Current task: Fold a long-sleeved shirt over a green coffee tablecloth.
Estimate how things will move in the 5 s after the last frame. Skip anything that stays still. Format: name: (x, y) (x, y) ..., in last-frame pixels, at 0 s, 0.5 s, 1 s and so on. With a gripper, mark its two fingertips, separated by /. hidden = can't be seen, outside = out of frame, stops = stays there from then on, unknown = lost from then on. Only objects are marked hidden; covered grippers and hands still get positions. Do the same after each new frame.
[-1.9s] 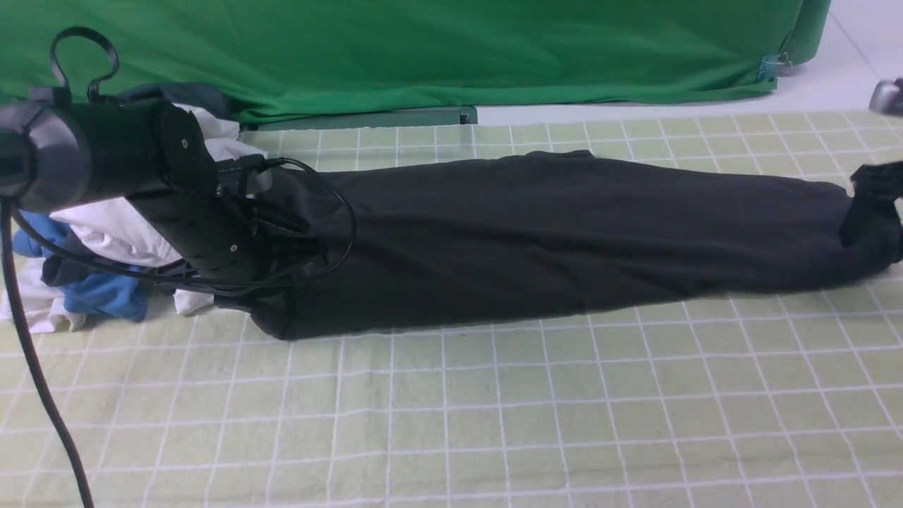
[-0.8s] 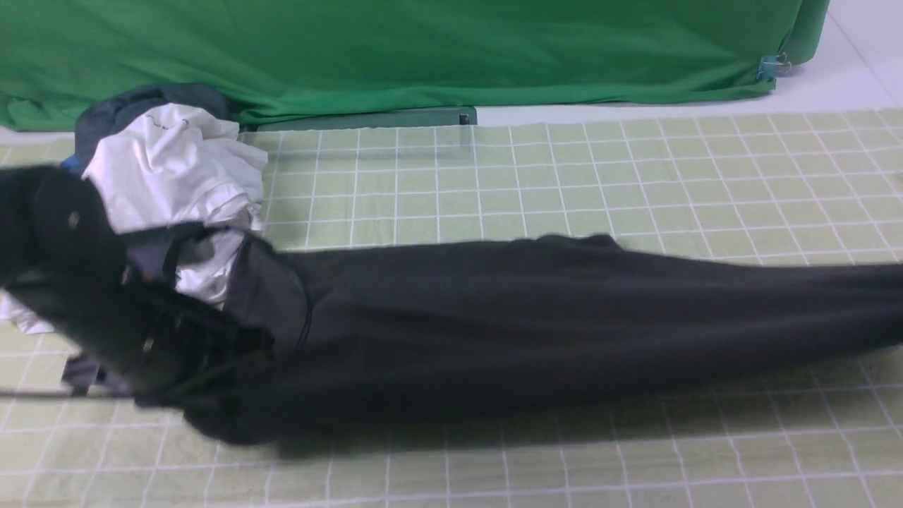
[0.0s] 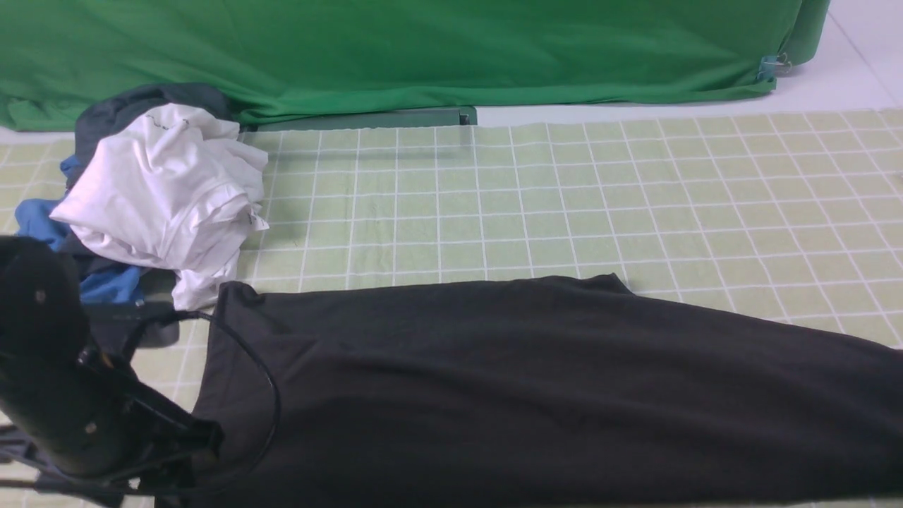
dark long-sleeved shirt: (536, 397) (536, 397) (536, 397) (530, 393) (523, 389) (496, 390) (463, 392) (446, 395) stops
robot's left gripper: (129, 496)/(182, 496) (120, 435)/(157, 436) (116, 407)/(117, 407) (96, 415)/(98, 415) (130, 399)/(132, 399) (137, 395)/(139, 395) (137, 395)/(139, 395) (142, 392)/(143, 392) (212, 384)/(244, 380) (264, 417)/(284, 415) (238, 377)/(240, 377)
robot's right gripper: outside outside outside outside (741, 266)/(748, 266) (411, 376)/(418, 377) (252, 391)/(282, 391) (391, 315)/(405, 309) (583, 341)/(584, 341) (590, 370)/(590, 370) (587, 367)/(587, 367)

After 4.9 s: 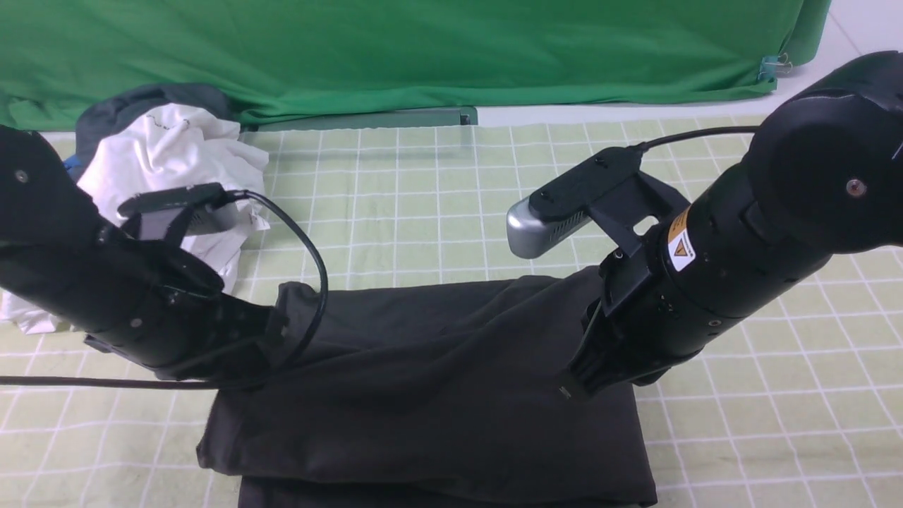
dark long-sleeved shirt: (446, 395) (435, 394) (441, 395) (444, 395) (444, 395) (444, 395) (444, 395) (444, 395) (462, 378) (488, 354) (488, 356)
robot's left gripper: (257, 375)/(258, 375) (214, 379)/(225, 380) (143, 320)/(199, 327) (256, 331)/(264, 331) (272, 474)/(272, 474) (260, 457)/(260, 457) (232, 417)/(234, 418) (218, 426)/(220, 427) (218, 426)/(220, 427) (223, 405)/(224, 405) (219, 435)/(221, 435)
robot's right gripper: (588, 367)/(588, 367) (580, 362)/(580, 362) (596, 356)/(597, 355) (614, 364)/(614, 364) (644, 475)/(644, 475) (665, 415)/(665, 415) (638, 255)/(642, 254) (580, 267)/(615, 262) (582, 262)/(584, 261) (629, 211)/(656, 213) outside

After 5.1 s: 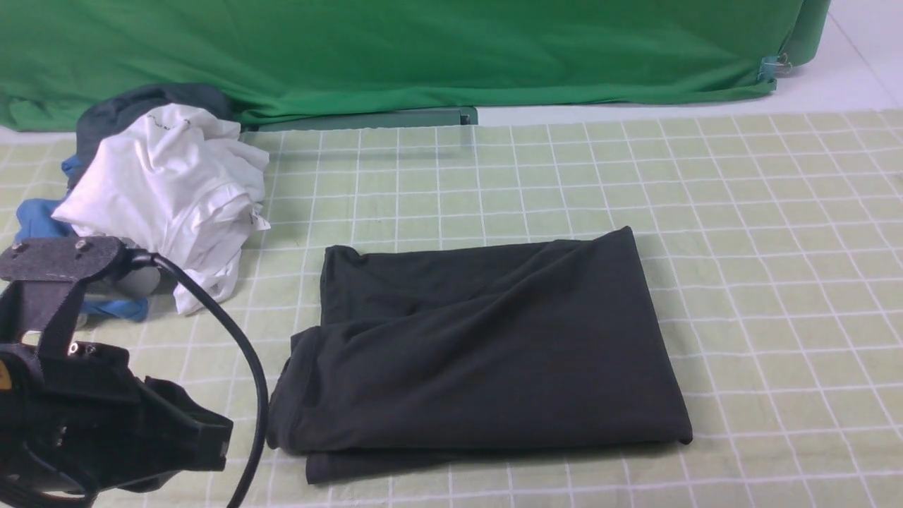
robot's left gripper: (218, 435)/(219, 435) (222, 409)/(223, 410) (204, 369)/(205, 369) (73, 328)/(75, 329) (26, 282)/(28, 283) (22, 305)/(25, 306) (27, 418)/(30, 418) (34, 426)/(37, 426) stops

